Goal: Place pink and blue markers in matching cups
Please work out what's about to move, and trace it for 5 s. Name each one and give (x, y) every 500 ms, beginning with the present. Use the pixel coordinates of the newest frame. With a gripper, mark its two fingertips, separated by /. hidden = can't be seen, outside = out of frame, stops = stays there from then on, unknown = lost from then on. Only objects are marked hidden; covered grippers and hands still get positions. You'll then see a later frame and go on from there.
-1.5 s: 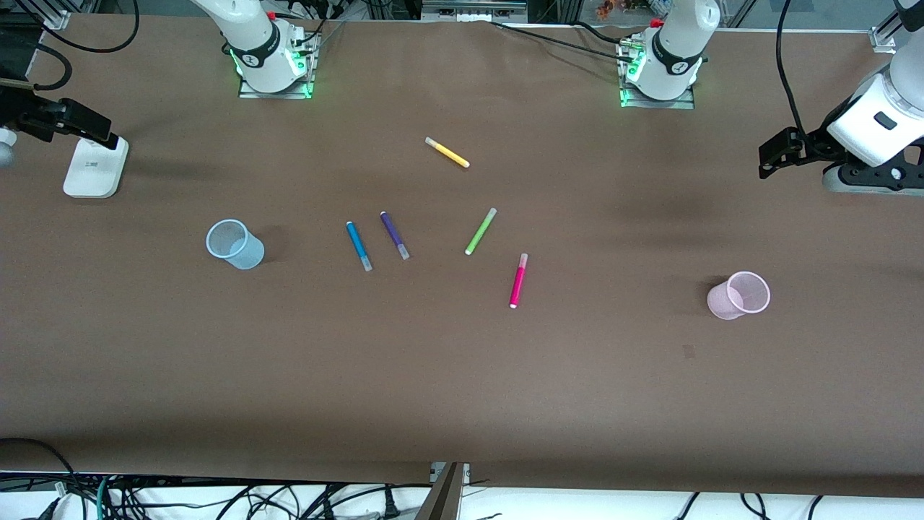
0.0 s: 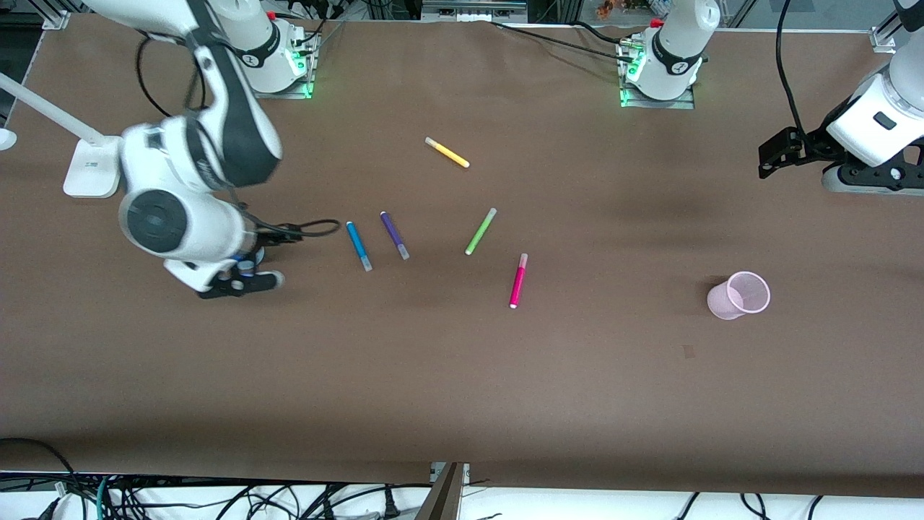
blue marker: (358, 246) (358, 246) (358, 246) hidden hidden hidden hidden (231, 234) (230, 234) (233, 239) (235, 244)
robot's left gripper: (762, 173)/(821, 176) (759, 173)/(817, 176) (670, 198)/(719, 209) (568, 246)/(608, 260) (515, 263)/(551, 276) (515, 263)/(529, 269) (531, 264)/(538, 266) (649, 244)/(657, 248) (748, 243)/(756, 248) (782, 250)/(790, 256) (770, 246)/(795, 265)
robot's right gripper: (244, 245)/(291, 239) (312, 267)/(353, 257) (333, 279)/(370, 269) (341, 274)/(375, 263) (356, 270)/(364, 268) (331, 273)/(338, 270) (263, 248)/(268, 242) (238, 241)/(239, 233) (244, 237)/(244, 229) (240, 243)/(239, 227) (205, 263)/(216, 220)

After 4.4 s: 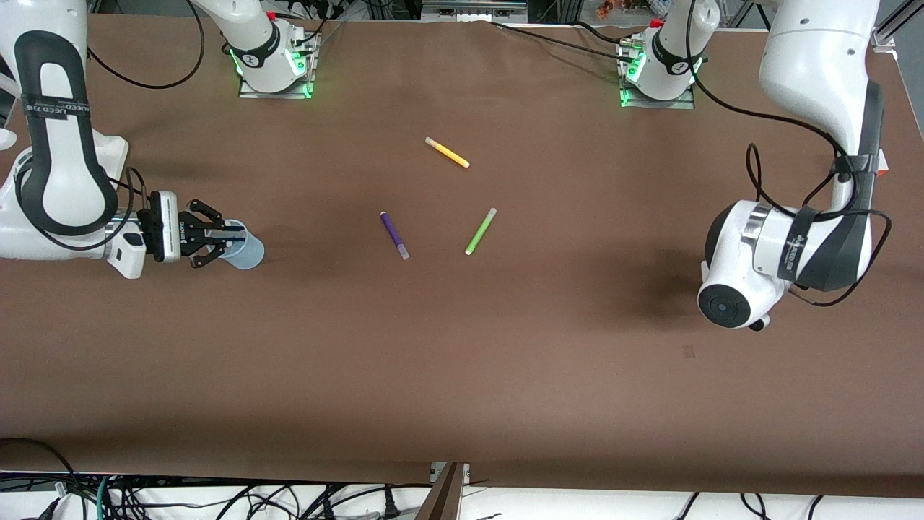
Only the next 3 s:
robot's left gripper: (788, 247)/(796, 252) (775, 249)/(792, 261) (740, 241)/(784, 265) (773, 194)/(832, 211) (761, 160)/(818, 174) (782, 205)/(842, 207) (775, 200)/(834, 203)
robot's right gripper: (243, 239)/(243, 230) (219, 261)/(224, 222) (179, 250)/(205, 219) (162, 211)/(209, 204) (92, 152)/(147, 153) (68, 135)/(126, 138) (63, 137)/(121, 141)

